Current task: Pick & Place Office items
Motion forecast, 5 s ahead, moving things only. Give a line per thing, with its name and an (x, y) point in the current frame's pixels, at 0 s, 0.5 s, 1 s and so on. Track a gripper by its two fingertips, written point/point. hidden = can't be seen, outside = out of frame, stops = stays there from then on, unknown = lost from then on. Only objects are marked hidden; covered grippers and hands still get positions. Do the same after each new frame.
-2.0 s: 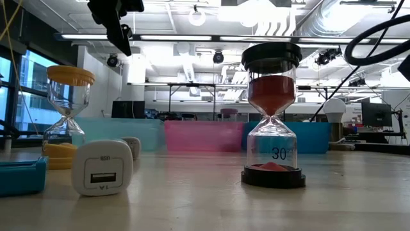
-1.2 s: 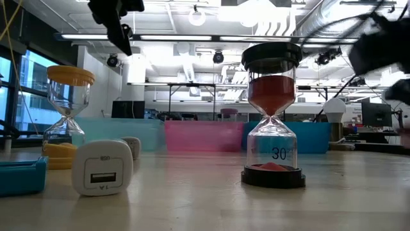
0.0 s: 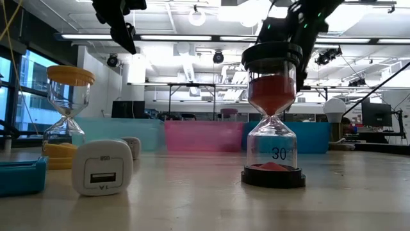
robot's left gripper: (134, 51)/(126, 37) (134, 51)/(126, 37) (134, 51)/(126, 37) (134, 51)/(126, 37) (136, 50)/(129, 36) (148, 46)/(151, 30) (161, 38)/(161, 22) (165, 32)/(162, 18) (164, 32)/(162, 18) (168, 31)/(166, 17) (193, 35)/(188, 23)
robot's right gripper: (277, 106)/(280, 108) (275, 123)/(279, 122) (273, 122)/(278, 123) (262, 118)/(268, 120) (260, 117)/(270, 117) (243, 40)/(253, 55) outside/(226, 3) outside outside/(204, 16) outside/(203, 16) outside/(200, 2)

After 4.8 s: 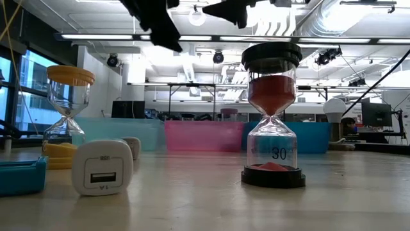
robot's left gripper: (179, 48)/(176, 36) outside outside (39, 1)/outside (45, 28)/outside (61, 48)/(10, 33) (73, 48)/(26, 33) (82, 49)/(22, 28) (90, 54)/(28, 37) (103, 59)/(44, 47) (101, 87)/(44, 84)
robot's right gripper: outside/(202, 9) outside outside outside outside outside outside outside stops

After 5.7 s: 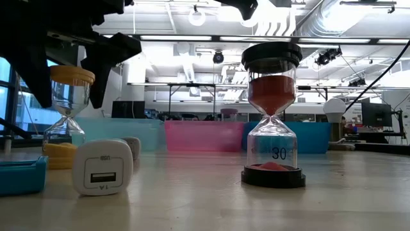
yellow hourglass: (67, 117) (97, 81) (127, 45) (177, 52) (188, 98) (186, 122) (186, 131) stops
robot's left gripper: (95, 105)/(52, 105) (93, 103)/(60, 103) (122, 53)/(101, 48) (176, 51)/(174, 48) (187, 93)/(190, 92) (182, 117)/(185, 118) (181, 120)/(185, 121) (185, 89)/(189, 89) (140, 51)/(138, 42) (90, 30)/(80, 15) (87, 29)/(75, 17)
robot's right gripper: outside outside outside outside outside outside outside/(241, 4) outside/(241, 5) outside/(243, 8) outside/(243, 8) outside/(241, 4)

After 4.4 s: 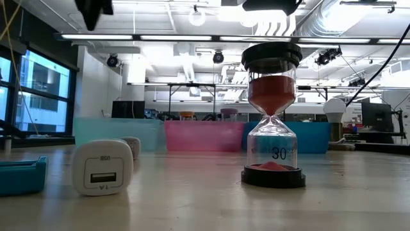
robot's left gripper: (92, 31)/(85, 15) (88, 28)/(76, 16) (67, 56)/(47, 47) outside outside outside outside outside outside outside outside

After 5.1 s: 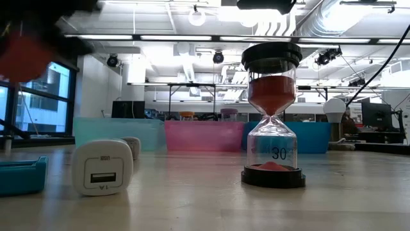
robot's left gripper: (26, 77)/outside outside outside outside outside outside outside outside outside outside outside
robot's right gripper: outside/(237, 7) outside outside outside outside outside outside outside outside outside outside

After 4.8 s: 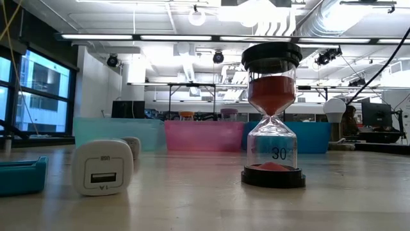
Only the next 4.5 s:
robot's left gripper: outside outside (158, 15)/outside (148, 38)/(134, 14) (147, 50)/(132, 29) (138, 53)/(122, 26) (117, 38)/(84, 2) (82, 30)/outside (81, 39)/outside (95, 44)/(61, 5)
robot's right gripper: outside (275, 32)/(279, 31) (278, 84)/(282, 83) (262, 128)/(266, 127) (257, 137)/(269, 132) (252, 90)/(266, 88) (259, 42)/(266, 55) (251, 4)/(250, 30) outside/(249, 28) (291, 4)/(254, 36)

